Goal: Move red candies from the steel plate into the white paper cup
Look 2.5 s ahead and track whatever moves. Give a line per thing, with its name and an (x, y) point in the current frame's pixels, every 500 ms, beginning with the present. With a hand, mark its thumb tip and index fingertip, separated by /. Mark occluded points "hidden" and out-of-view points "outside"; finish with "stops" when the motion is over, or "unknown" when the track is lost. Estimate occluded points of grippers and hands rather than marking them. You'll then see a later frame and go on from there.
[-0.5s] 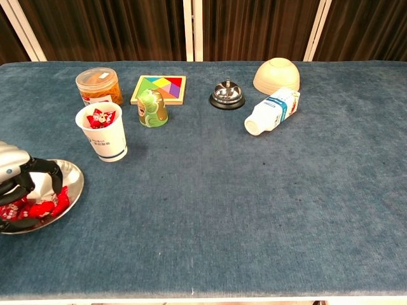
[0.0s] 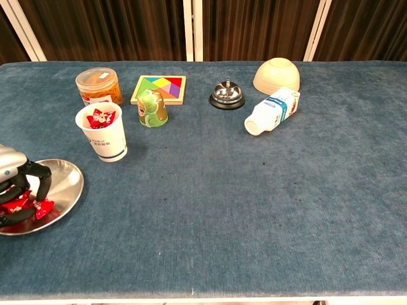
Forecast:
red wrapped candy: (43, 208) (43, 191) (57, 101) (96, 102) (94, 115) (91, 119)
white and black robot hand: (34, 212)/(40, 199) (36, 195)/(38, 186) (49, 107)/(51, 96) (89, 106)/(91, 96) (82, 115)/(87, 97) (57, 105)/(76, 53)

